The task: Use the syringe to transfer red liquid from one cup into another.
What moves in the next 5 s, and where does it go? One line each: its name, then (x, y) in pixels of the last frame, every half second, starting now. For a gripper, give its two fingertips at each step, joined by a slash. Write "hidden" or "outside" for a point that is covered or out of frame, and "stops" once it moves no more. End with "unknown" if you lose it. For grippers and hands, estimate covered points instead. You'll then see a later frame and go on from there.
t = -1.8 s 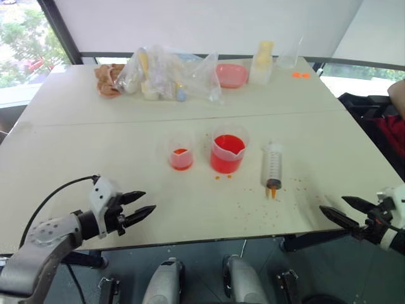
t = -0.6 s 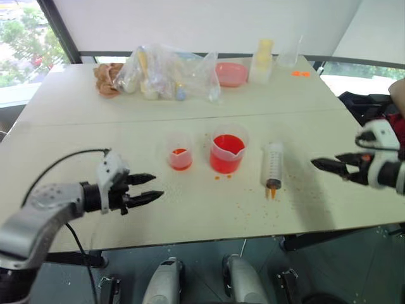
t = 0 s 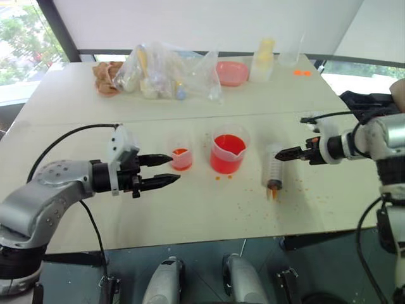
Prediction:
clear syringe with orange tip: (275, 166) (277, 164) (261, 135) (244, 107) (235, 103) (234, 112) (233, 117) (236, 114) (234, 114) (221, 109) (202, 99)
left gripper: (173, 158)/(181, 176) (180, 162)/(188, 179) (185, 121)/(195, 138) (191, 80)/(202, 97) (212, 58)/(224, 76) (233, 60)/(240, 75) (241, 71)/(242, 80) (245, 69)/(245, 76) (241, 51)/(246, 72) (213, 54)/(225, 82) (173, 75)/(191, 98)
right gripper: (275, 156)/(280, 158) (265, 159)/(273, 160) (250, 131)/(262, 129) (234, 102)/(252, 98) (225, 100)/(244, 93) (224, 109)/(242, 103) (224, 114)/(242, 109) (226, 114)/(245, 109) (224, 115)/(243, 110) (211, 110)/(230, 106) (191, 101)/(211, 96)

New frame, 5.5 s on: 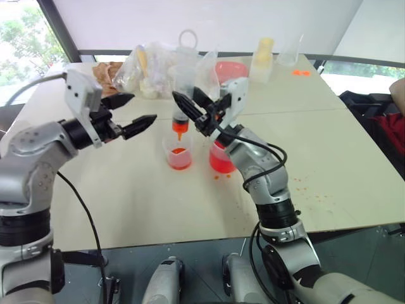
clear syringe with orange tip: (184, 89) (180, 100) (179, 103) (175, 105) (177, 109) (175, 108) (170, 109) (168, 109) (169, 88) (239, 68) (287, 119)
left gripper: (134, 95)/(157, 115) (160, 34)/(185, 62) (161, 28)/(183, 59) (156, 29)/(178, 62) (159, 37)/(174, 65) (167, 47)/(172, 61) (165, 57)/(166, 64) (161, 63)/(166, 70) (148, 75)/(159, 85) (153, 120)/(163, 135) (172, 152)/(179, 171)
right gripper: (172, 91)/(192, 86) (168, 103)/(187, 97) (168, 108)/(187, 101) (165, 109)/(184, 103) (166, 112)/(184, 105) (164, 109)/(182, 103) (159, 108)/(177, 101) (157, 105)/(176, 98) (158, 85)/(179, 78) (234, 56)/(247, 55) (282, 108)/(288, 109)

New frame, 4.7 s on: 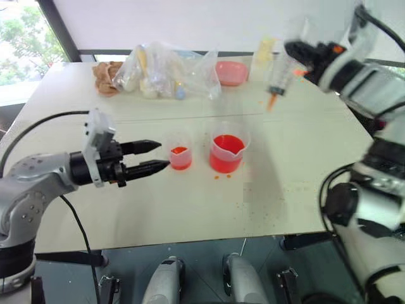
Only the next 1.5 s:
clear syringe with orange tip: (285, 63) (289, 156) (279, 165) (275, 168)
left gripper: (162, 144)/(170, 162) (178, 158)/(185, 177) (177, 158)/(185, 177) (171, 153)/(179, 170)
right gripper: (284, 46)/(291, 47) (280, 149)/(287, 151) (269, 157)/(275, 159) (273, 161)/(278, 164)

